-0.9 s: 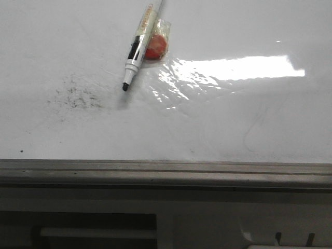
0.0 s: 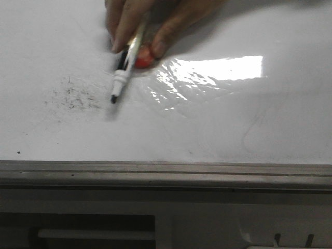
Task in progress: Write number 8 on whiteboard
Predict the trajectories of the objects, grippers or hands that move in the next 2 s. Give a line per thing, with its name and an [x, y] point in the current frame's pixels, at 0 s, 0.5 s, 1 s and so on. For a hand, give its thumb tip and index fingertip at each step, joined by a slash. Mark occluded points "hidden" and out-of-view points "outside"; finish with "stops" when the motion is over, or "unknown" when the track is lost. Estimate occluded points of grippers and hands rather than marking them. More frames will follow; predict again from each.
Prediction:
white marker with taped red magnet: [135, 43] [107, 62] [90, 73] stops
human hand: [157, 54]/[116, 50] [168, 35]/[141, 19] outside outside outside

